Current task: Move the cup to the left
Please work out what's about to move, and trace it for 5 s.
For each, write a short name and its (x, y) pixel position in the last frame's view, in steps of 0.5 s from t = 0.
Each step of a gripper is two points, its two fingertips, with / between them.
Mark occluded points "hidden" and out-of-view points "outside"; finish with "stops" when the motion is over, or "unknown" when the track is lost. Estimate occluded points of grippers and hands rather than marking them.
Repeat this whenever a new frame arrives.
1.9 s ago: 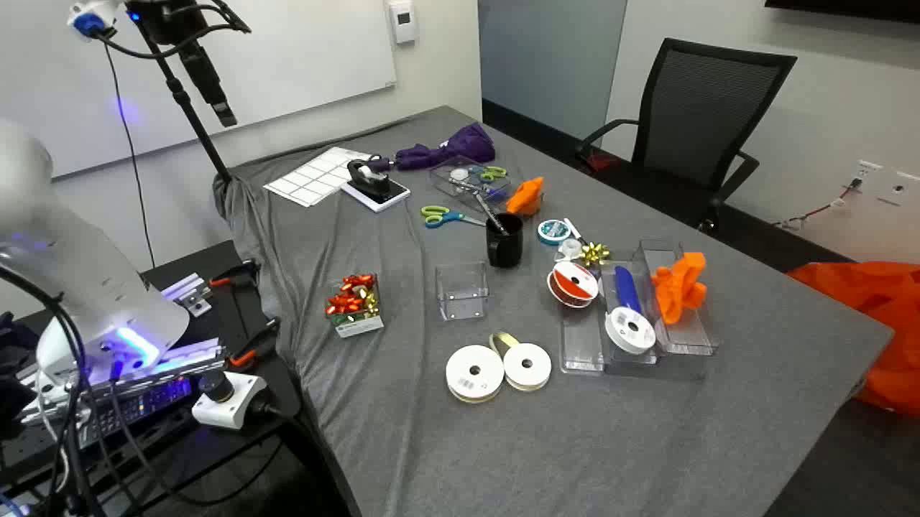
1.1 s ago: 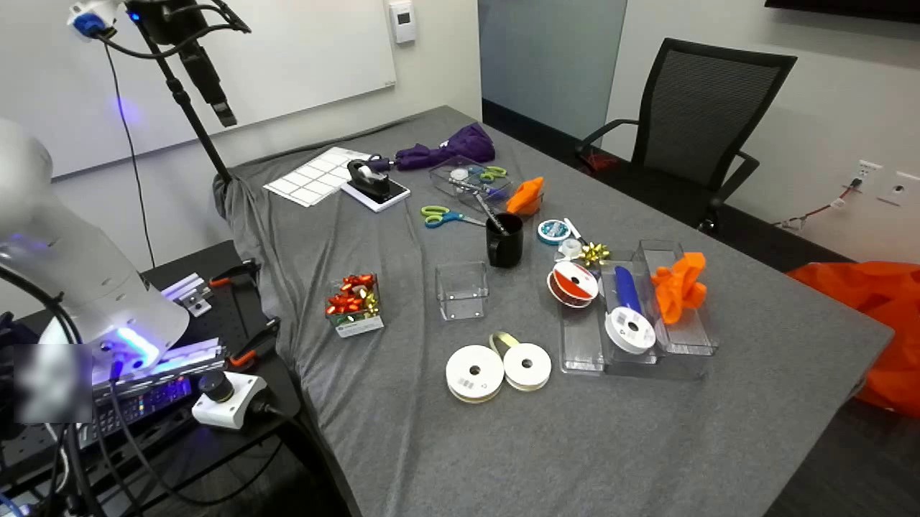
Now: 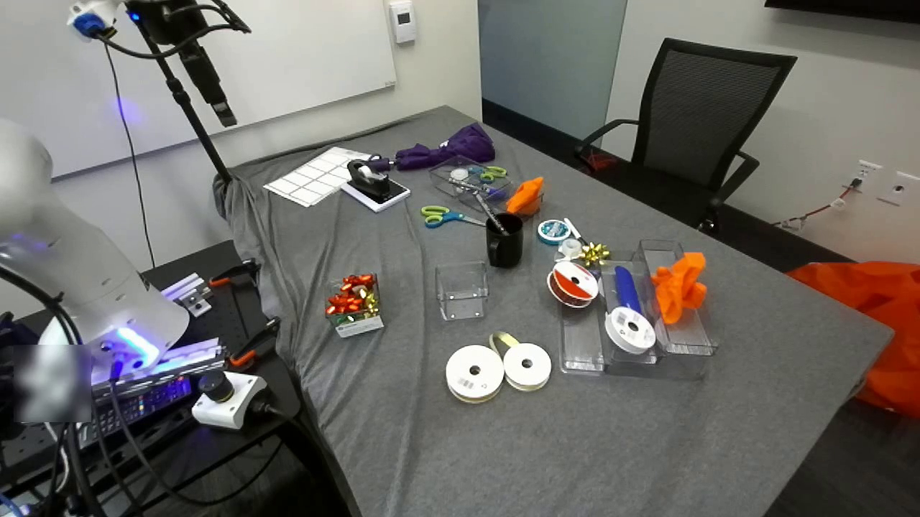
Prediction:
gripper: (233, 121)/(223, 102) (233, 120)/(223, 102) (261, 109)/(243, 100) (330, 108)/(295, 101) (392, 96)/(350, 94) (396, 94)/(354, 93) (426, 129)/(385, 123) (463, 174)/(423, 167) (485, 193)/(444, 189) (484, 190)/(444, 187) (504, 223)/(463, 219)

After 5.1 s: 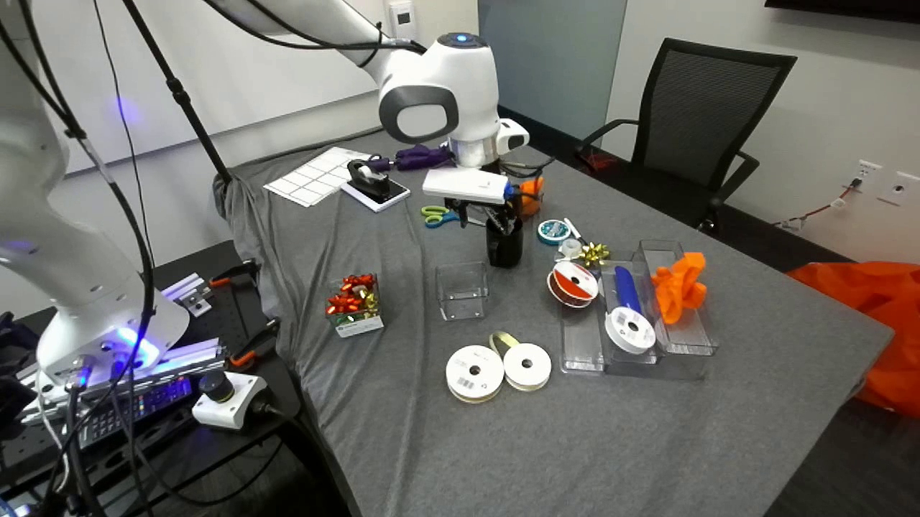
black cup: (505, 240) (505, 240) (505, 240) (505, 240) (502, 236) (495, 221) (482, 209) (455, 206) (435, 207) (404, 213) (385, 218)
gripper: (507, 230)/(467, 225) (517, 259)/(478, 253) (518, 264)/(480, 256) (511, 269)/(490, 264) (505, 270)/(497, 268) (508, 264)/(500, 263) (485, 235)/(477, 235) (456, 233)/(449, 235) (450, 233)/(443, 235) (417, 238)/(410, 240) (401, 240)/(395, 243)

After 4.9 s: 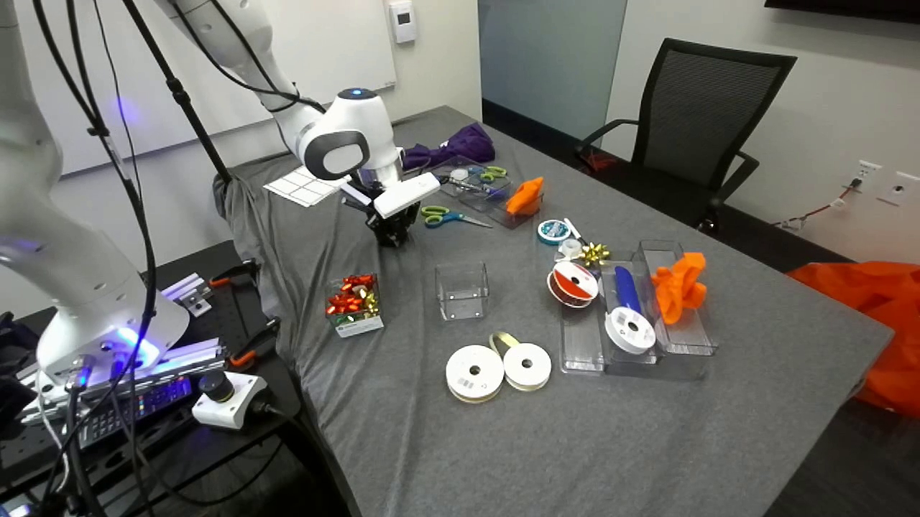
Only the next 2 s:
black cup: (388, 220) (375, 215) (362, 210) (359, 214) (356, 218)
gripper: (406, 240)/(400, 243) (391, 240)/(385, 244) (379, 231)/(372, 234) (372, 232)/(365, 234) (373, 233)/(364, 237)

